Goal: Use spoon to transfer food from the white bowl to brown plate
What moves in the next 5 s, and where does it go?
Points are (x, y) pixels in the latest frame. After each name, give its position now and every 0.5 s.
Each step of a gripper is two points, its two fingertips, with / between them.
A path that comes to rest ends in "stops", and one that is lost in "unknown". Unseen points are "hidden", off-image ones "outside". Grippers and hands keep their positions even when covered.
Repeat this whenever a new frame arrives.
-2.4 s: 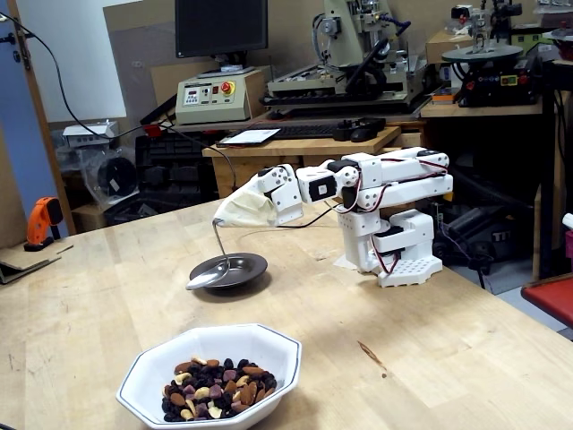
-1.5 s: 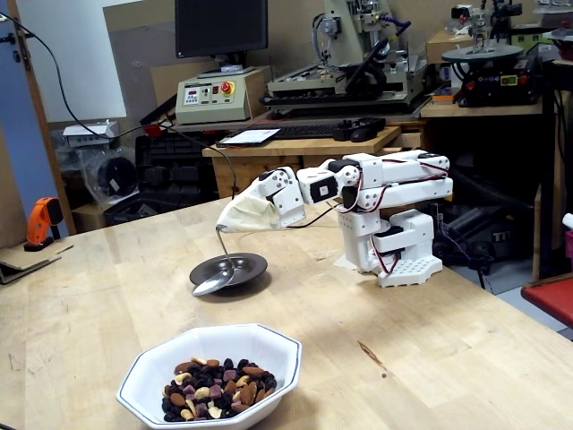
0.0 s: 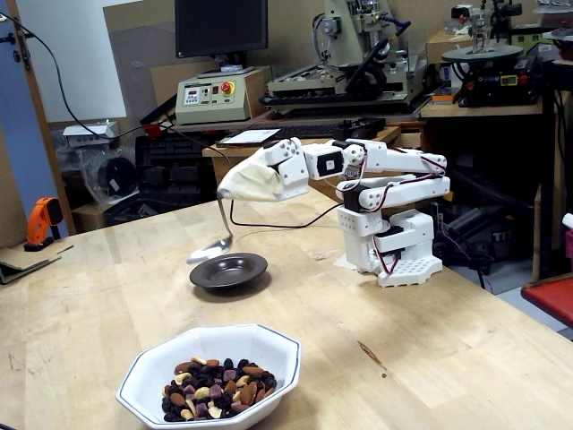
metal spoon: (216, 241) (239, 250) (262, 260) (278, 270) (266, 288) (253, 306) (242, 322) (237, 335) (232, 348) (227, 356) (225, 358)
purple dried fruit cube: (229, 375) (229, 375) (229, 375) (229, 375) (229, 375) (229, 375) (227, 376) (218, 377) (209, 379) (202, 380) (201, 381)
dark raisin: (205, 381) (205, 381) (205, 381) (205, 381) (205, 381) (205, 381) (204, 381) (200, 383) (196, 384) (193, 386) (191, 387)
white taped gripper: (218, 190)/(223, 197) (235, 198)/(241, 205) (252, 207)/(258, 212) (262, 217)/(269, 222) (247, 236)/(254, 241) (232, 255)/(239, 260) (219, 274)/(227, 278) (219, 290)/(227, 295) (219, 306)/(227, 311) (217, 316)/(225, 321) (213, 317)/(221, 322)

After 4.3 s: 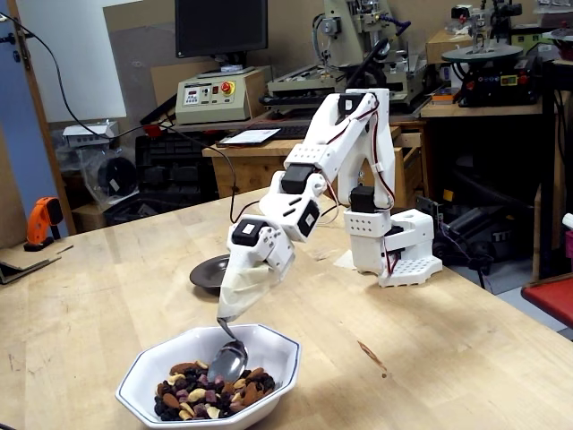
metal spoon: (228, 356) (226, 358) (218, 363) (212, 367) (206, 365) (197, 360) (185, 343) (167, 308) (146, 265) (150, 231) (164, 219)
purple dried fruit cube: (203, 380) (201, 380) (195, 386) (191, 390) (190, 388) (187, 382) (171, 368) (152, 330) (129, 283) (133, 244) (148, 230)
dark raisin: (193, 385) (191, 386) (185, 392) (181, 396) (180, 395) (176, 390) (159, 375) (140, 335) (117, 287) (122, 246) (139, 233)
white taped gripper: (218, 316)/(227, 321) (215, 317)/(223, 321) (208, 321)/(216, 325) (203, 323)/(211, 328) (198, 317)/(206, 322) (191, 305)/(199, 310) (183, 287)/(190, 293) (169, 253)/(175, 260) (152, 213)/(158, 220) (160, 185)/(166, 192) (169, 176)/(174, 183)

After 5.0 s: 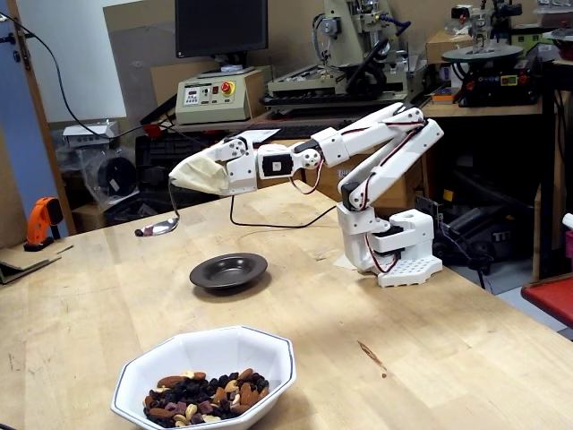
metal spoon: (164, 219) (179, 216) (191, 215) (198, 221) (206, 226) (212, 234) (216, 247) (219, 249) (221, 245) stops
purple dried fruit cube: (148, 230) (164, 227) (177, 227) (185, 232) (192, 238) (199, 246) (203, 259) (207, 261) (209, 257) (208, 256) (209, 261)
dark raisin: (139, 233) (156, 229) (169, 229) (177, 235) (185, 240) (192, 249) (196, 262) (199, 265) (202, 260) (201, 260) (195, 266)
white taped gripper: (169, 176)/(174, 183) (183, 175)/(187, 182) (193, 177)/(198, 184) (199, 182)/(204, 189) (205, 187)/(210, 194) (210, 195)/(214, 202) (212, 207)/(217, 213) (214, 208)/(219, 214) (216, 204)/(220, 211) stops

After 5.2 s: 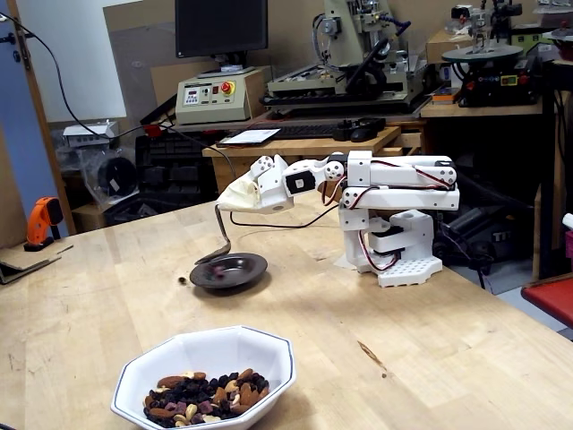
metal spoon: (218, 244) (221, 238) (226, 237) (233, 242) (240, 247) (230, 254) (221, 261) (209, 258) (207, 256) (214, 267) (217, 271)
purple dried fruit cube: (218, 272) (242, 269) stops
dark raisin: (182, 280) (164, 277) stops
white taped gripper: (217, 202)/(221, 209) (220, 197)/(225, 203) (220, 198)/(225, 205) (227, 198)/(231, 205) (233, 198)/(238, 204) (226, 205)/(231, 211) (220, 212)/(225, 218) (214, 210)/(218, 216) (211, 207)/(215, 214) (213, 220)/(218, 227) (215, 224)/(220, 231)

